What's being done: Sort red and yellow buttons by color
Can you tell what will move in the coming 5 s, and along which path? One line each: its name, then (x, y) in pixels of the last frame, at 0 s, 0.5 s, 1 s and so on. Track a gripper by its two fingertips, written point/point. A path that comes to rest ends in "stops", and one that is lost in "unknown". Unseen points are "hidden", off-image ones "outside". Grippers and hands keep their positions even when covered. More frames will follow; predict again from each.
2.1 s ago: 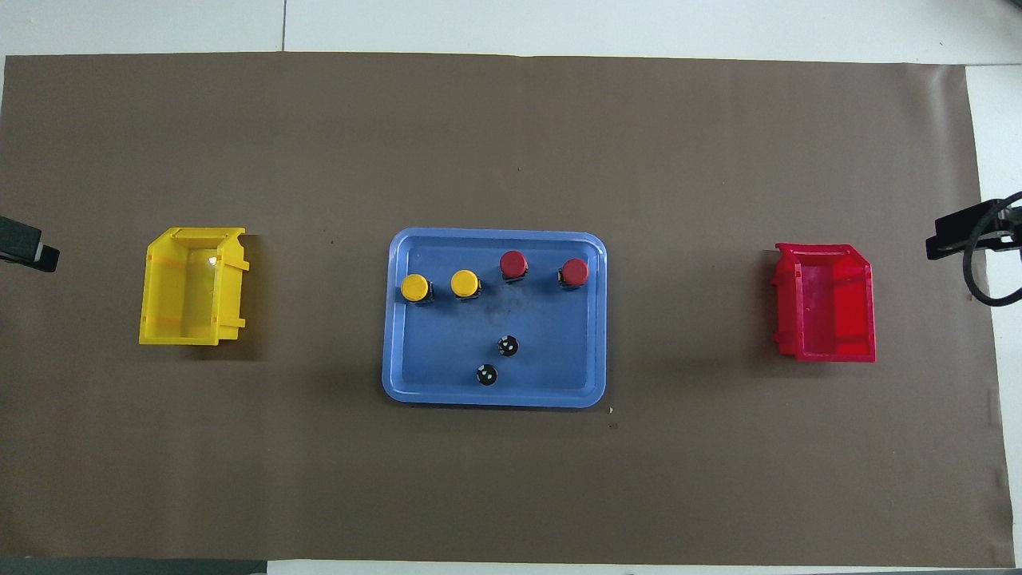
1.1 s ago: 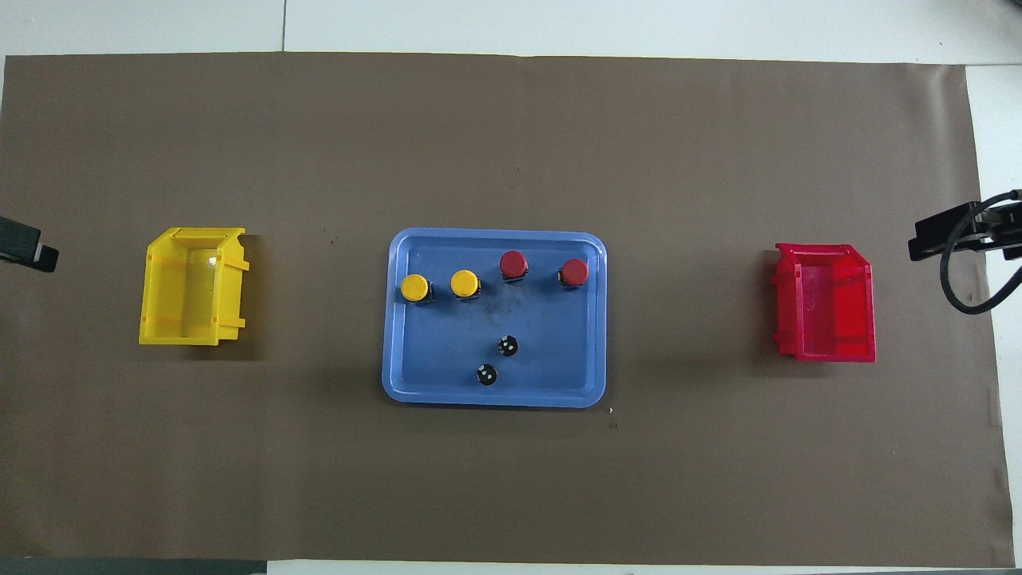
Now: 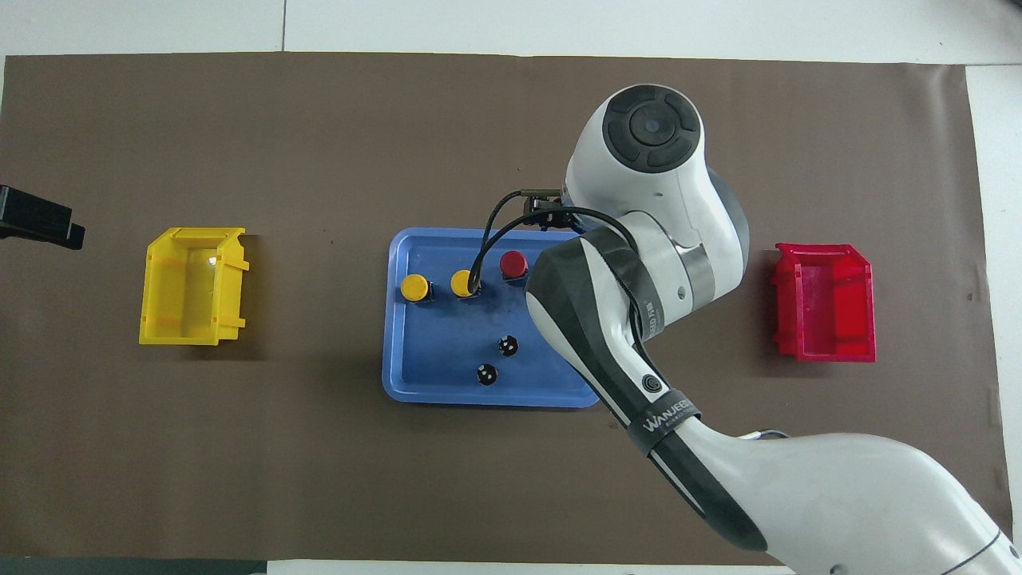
red push button: hidden (573, 273) hidden hidden (686, 253) (850, 301) (835, 319) (826, 329) (827, 329) hidden hidden
yellow push button: (415, 289) (415, 289) (415, 289) (415, 289) (415, 289) (415, 289) (415, 289) (410, 290) (357, 291) (221, 287) (180, 293)
robot's left gripper: (71, 237)/outside (77, 237)/outside (86, 243)/outside (93, 238)/(2, 237) (358, 271)/(297, 277) (414, 280)/(367, 286) (427, 281)/(382, 287) (424, 285)/(399, 289) (352, 280)/(322, 281) (148, 269)/(119, 268) (182, 290)/(154, 289)
robot's right gripper: (605, 233)/(545, 229) (594, 261)/(542, 259) (597, 273)/(552, 271) (588, 269)/(562, 268) (730, 229)/(700, 231) (899, 299)/(871, 304) (862, 314)/(835, 319) (846, 325)/(820, 331) (864, 315)/(818, 325) (801, 220)/(729, 227) (574, 232)/(507, 231)

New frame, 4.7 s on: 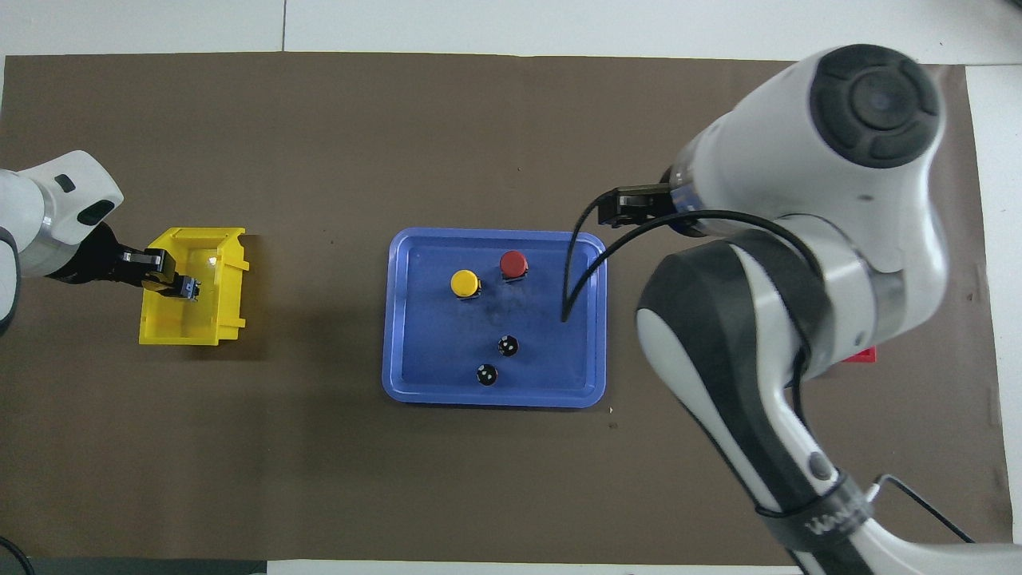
red push button: (513, 265) hidden hidden hidden hidden (669, 217) (807, 238) (829, 265) (825, 283) stops
yellow push button: (174, 286) (183, 296) (187, 304) stops
yellow push button: (465, 284) (465, 284) (465, 284) (465, 284) (465, 284) (465, 284) hidden hidden hidden hidden (160, 233)
robot's left gripper: (166, 277)/(138, 276) (188, 293)/(161, 292) (195, 300)/(169, 300) (194, 302)/(168, 301) (189, 297)/(145, 296) (219, 252)/(148, 262) (454, 289)/(391, 301) (483, 281)/(429, 296) (479, 281)/(456, 290) (365, 245)/(338, 251) (150, 234)/(122, 235)
robot's right gripper: (694, 217)/(621, 218) (549, 237)/(488, 236) (541, 250)/(491, 250) (538, 257)/(494, 258) (528, 257)/(503, 257) (699, 201)/(667, 204) (892, 221)/(862, 228) (852, 252)/(825, 258) (853, 270)/(827, 275) (842, 276)/(817, 281) (865, 268)/(817, 278)

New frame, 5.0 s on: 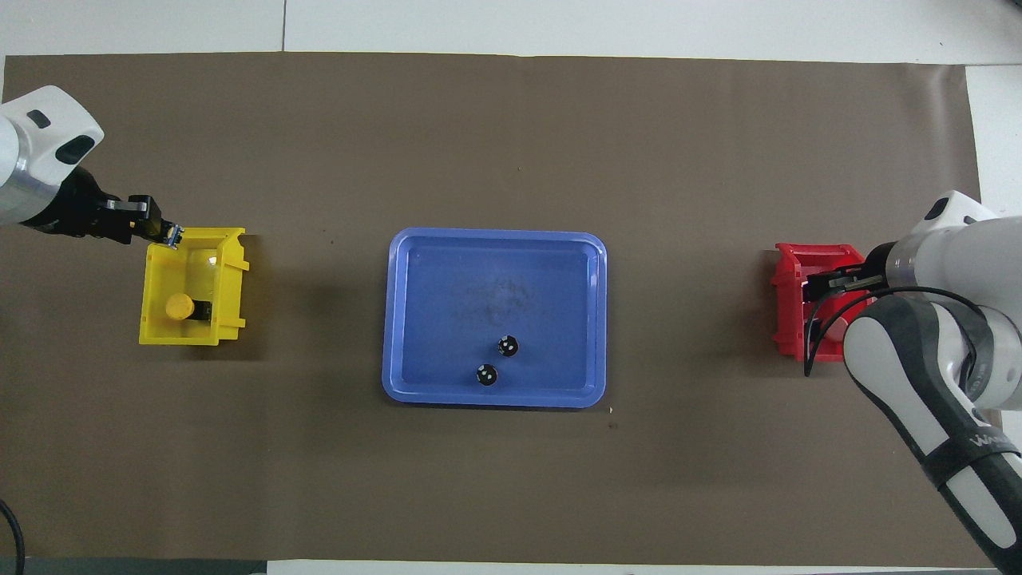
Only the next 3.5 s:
yellow push button: (160, 232) (175, 253) (185, 259) (191, 259) (194, 253) (201, 248) stops
robot's left gripper: (155, 233)/(126, 234) (169, 255)/(142, 256) (179, 262)/(153, 262) (185, 262)/(160, 263) (189, 263)/(176, 263) (202, 261)/(169, 262) (170, 253)/(115, 256) (110, 263)/(30, 263)
robot's right gripper: (861, 270)/(815, 280) (943, 251)/(866, 262) outside/(932, 279) outside/(939, 272) stops

